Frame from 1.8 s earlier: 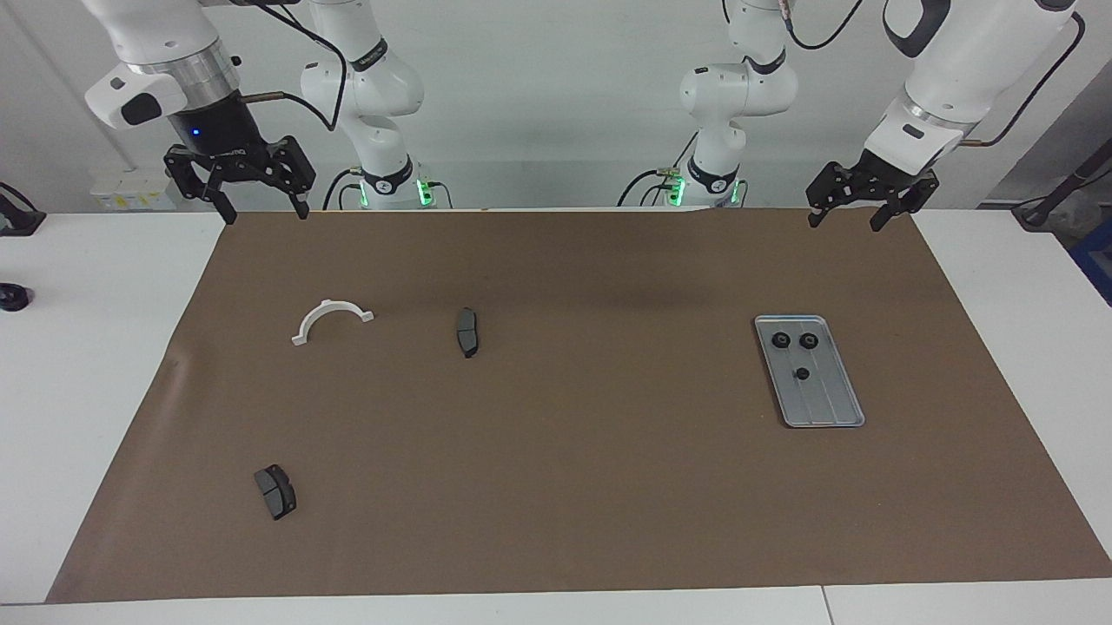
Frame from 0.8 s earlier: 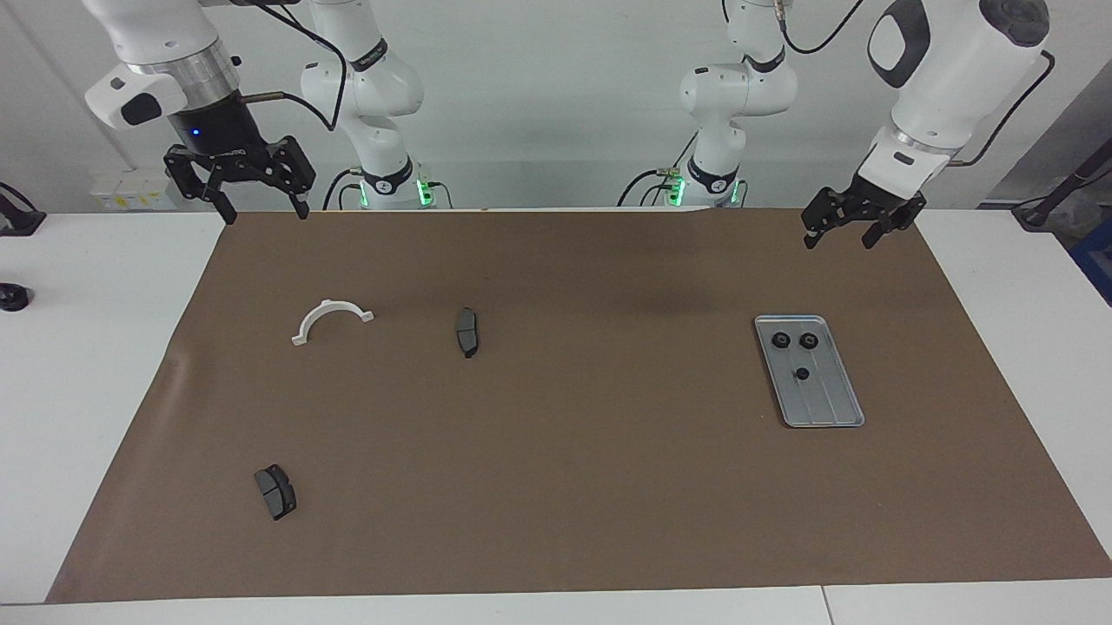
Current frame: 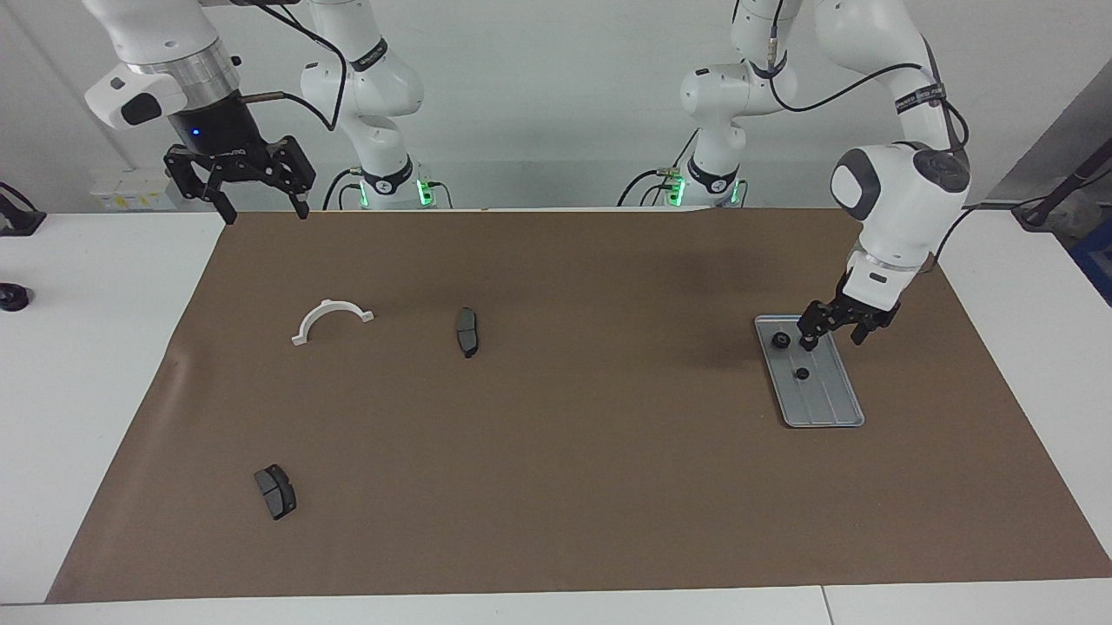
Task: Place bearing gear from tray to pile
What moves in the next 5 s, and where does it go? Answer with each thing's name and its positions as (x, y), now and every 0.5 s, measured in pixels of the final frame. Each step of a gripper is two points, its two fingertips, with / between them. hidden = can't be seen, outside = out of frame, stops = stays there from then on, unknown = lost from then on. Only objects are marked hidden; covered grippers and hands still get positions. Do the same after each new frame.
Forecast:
small black bearing gear: (801, 373) (801, 373) (801, 373) (801, 373) (812, 356) (719, 342) (643, 357) (609, 381) (605, 398) stops
robot's left gripper: (810, 348)/(856, 342) (796, 370)/(832, 364) (791, 376)/(817, 372) (796, 377)/(807, 376) (813, 360)/(824, 359) (727, 341)/(737, 337) (628, 349)/(637, 344) (605, 391)/(613, 385) (604, 401)/(616, 393) (657, 391)/(687, 365) (772, 367)/(809, 345)
robot's right gripper: (234, 219)/(301, 215) (234, 219)/(301, 215) (234, 219)/(301, 215) (234, 219)/(301, 215) (234, 219)/(301, 215) (233, 219)/(301, 214) (232, 204)/(299, 200) (235, 206)/(300, 202) (239, 211)/(304, 207) (242, 211)/(306, 210) (316, 250)/(381, 243)

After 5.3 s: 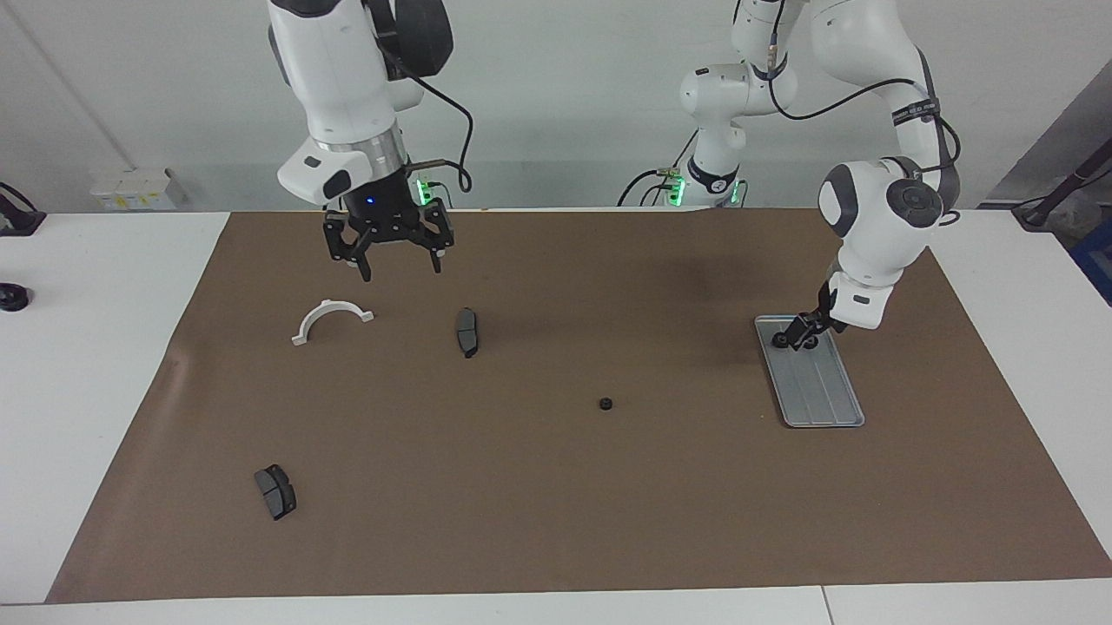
small black bearing gear: (605, 403) (605, 403) (605, 403) (605, 403) (605, 403) (605, 403) (605, 404) (599, 408) (544, 431) (410, 472) (329, 471)
black bearing gear: (808, 340) (808, 340) (808, 340) (807, 340) (805, 340) (811, 340) (821, 336) (821, 332) (778, 334) (677, 343) (622, 368)
robot's left gripper: (797, 348)/(836, 331) (797, 344)/(826, 331) (799, 345)/(825, 333) (799, 348)/(821, 338) (797, 350)/(817, 341) (805, 349)/(818, 343) (828, 340)/(842, 333) (825, 336)/(840, 330) (793, 341)/(808, 335) (666, 342)/(680, 334) (625, 378)/(636, 369)
robot's right gripper: (370, 277)/(434, 269) (471, 352)/(531, 346) (554, 391)/(607, 387) (586, 398)/(638, 393) (587, 410)/(637, 404) (585, 410)/(622, 406) (597, 410)/(614, 408) (601, 408)/(613, 407) (545, 434)/(558, 434) (399, 483)/(413, 485) (311, 479)/(324, 483)

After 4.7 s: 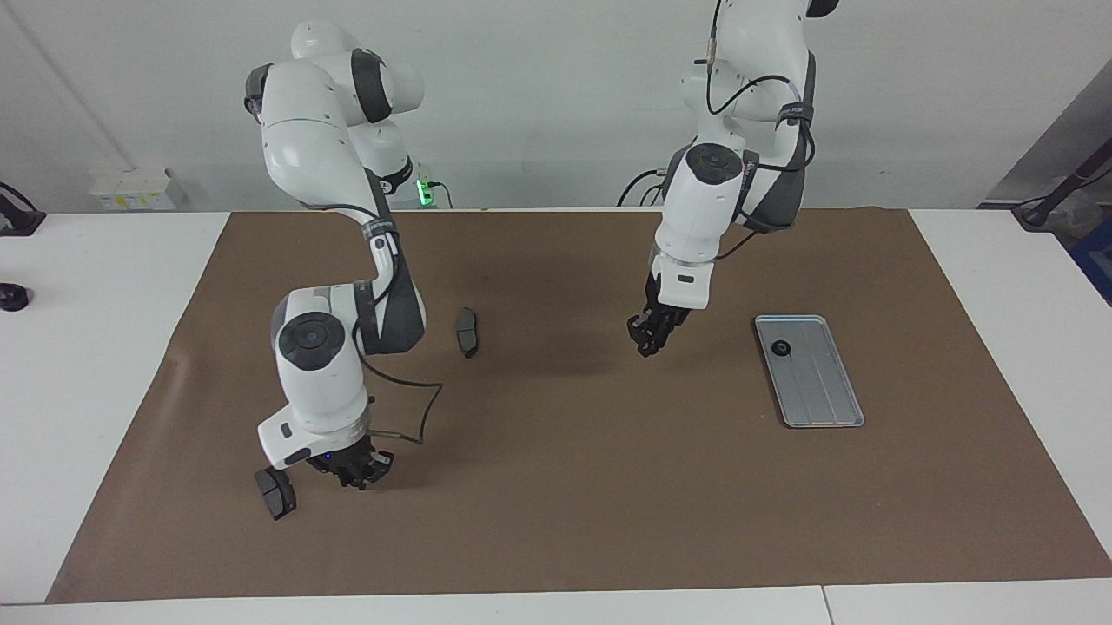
small black bearing gear: (353, 479) (314, 466) (306, 451) (299, 439) stops
black bearing gear: (646, 347) (608, 381) (601, 393) (596, 403) stops
robot's left gripper: (646, 353)/(659, 345) (607, 387)/(617, 378) (591, 408)/(601, 398) (598, 411)/(623, 388) (717, 385)/(744, 355) (792, 368)/(824, 343) (788, 357)/(808, 343) (777, 354)/(795, 343) stops
robot's right gripper: (349, 482)/(363, 485) (302, 465)/(315, 469) (282, 442)/(294, 447) (261, 428)/(306, 447) (369, 439)/(423, 448) (507, 420)/(561, 419) (568, 392)/(615, 385) (574, 398)/(614, 390) stops

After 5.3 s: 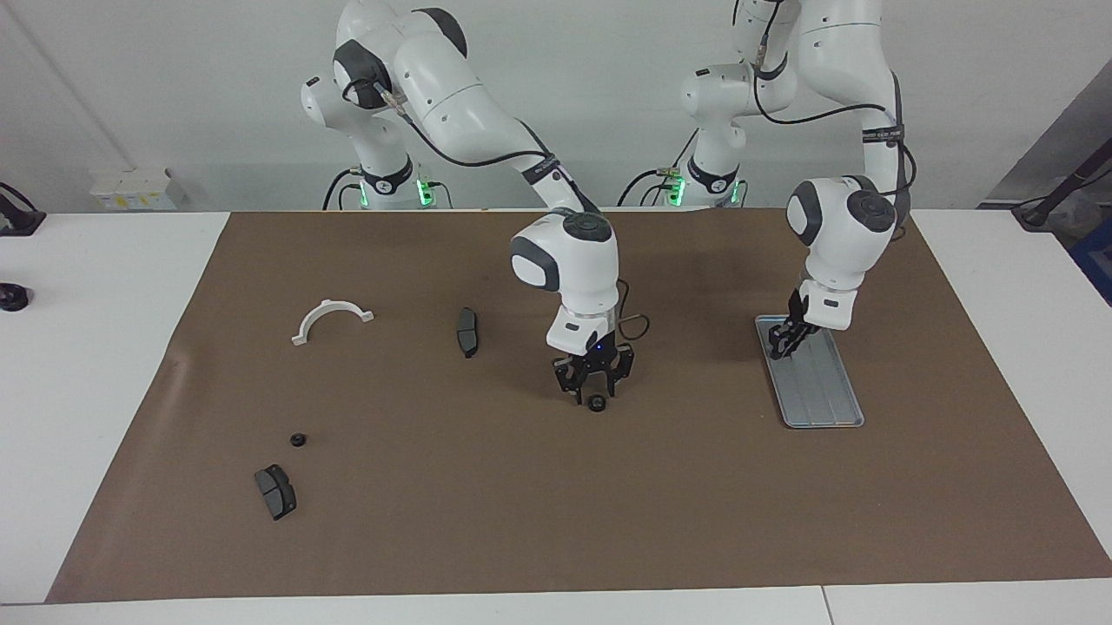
black bearing gear: (596, 403) (596, 403) (599, 403) (591, 410) (514, 446) (410, 492) (357, 510) (333, 515) stops
black bearing gear: (780, 347) (802, 338) (801, 333) (783, 336) (710, 350) (617, 368) (578, 382) (573, 389) (573, 389) (573, 389) hidden
robot's left gripper: (780, 356)/(792, 349) (802, 345)/(817, 338) (800, 340)/(815, 334) (792, 341)/(807, 335) (696, 352)/(710, 345) (616, 376)/(628, 368) (572, 391)/(582, 383) (571, 396)/(592, 381) (656, 383)/(690, 364) (744, 361)/(789, 352) (790, 329)/(842, 329)
robot's right gripper: (579, 402)/(610, 395) (587, 404)/(610, 398) (591, 404)/(607, 400) (587, 408)/(604, 404) (531, 441)/(549, 439) (402, 490)/(421, 490) (344, 508)/(364, 510) (321, 511)/(341, 513) (334, 504)/(387, 506) (486, 468)/(539, 460) (549, 437)/(598, 425)

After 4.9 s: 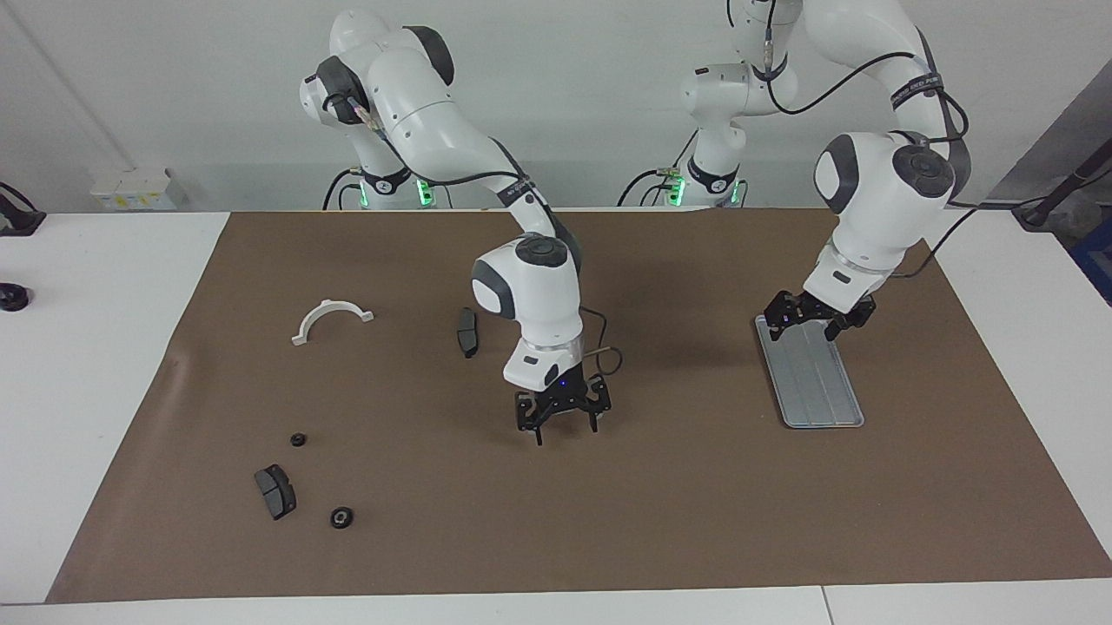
black bearing gear: hidden (573, 389) (573, 389) (573, 389) (573, 389) (573, 389) (573, 389) (578, 386) (544, 405) (457, 435) (389, 451)
robot's left gripper: (778, 337)/(829, 336) (812, 309)/(867, 309) (827, 273)/(884, 273) (819, 254)/(875, 255) (823, 253)/(880, 253) stops
robot's right gripper: (541, 442)/(591, 430) (550, 419)/(594, 409) (554, 405)/(588, 399) (554, 405)/(587, 399) (555, 404)/(586, 400) (560, 401)/(589, 398) (564, 397)/(589, 395) (570, 394)/(587, 392) (552, 403)/(571, 402) (443, 445)/(463, 446) (370, 456)/(390, 458)

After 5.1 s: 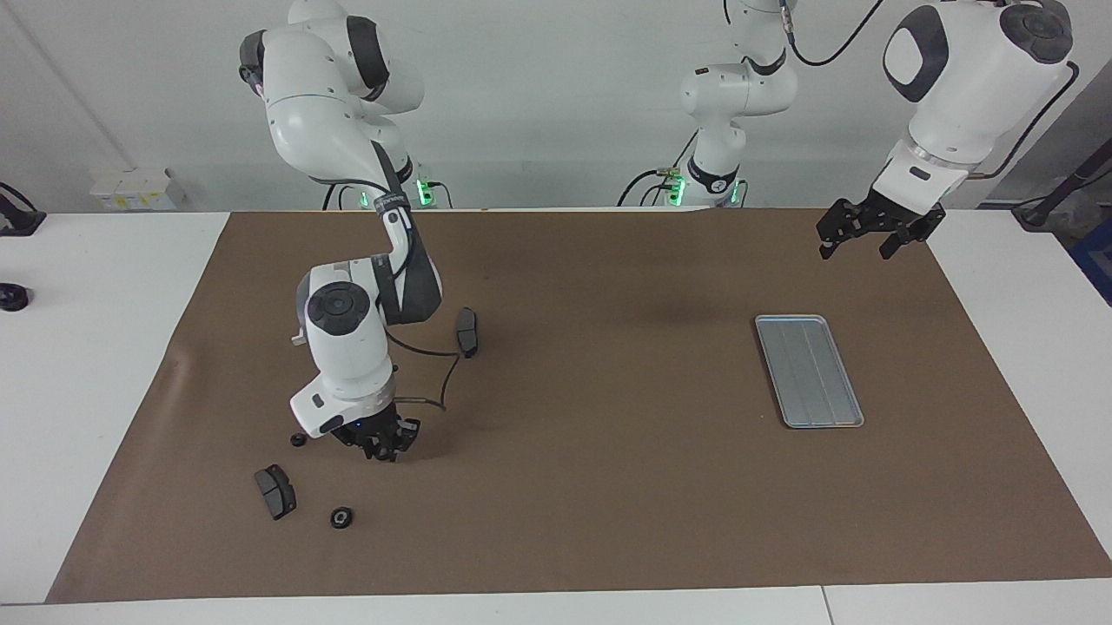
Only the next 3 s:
robot's right gripper: (371, 455)/(391, 457) (351, 438)/(404, 444) (332, 369)/(391, 377) (266, 282)/(332, 289) (223, 246)/(287, 252) (248, 239)/(310, 244) (275, 240)/(336, 243)

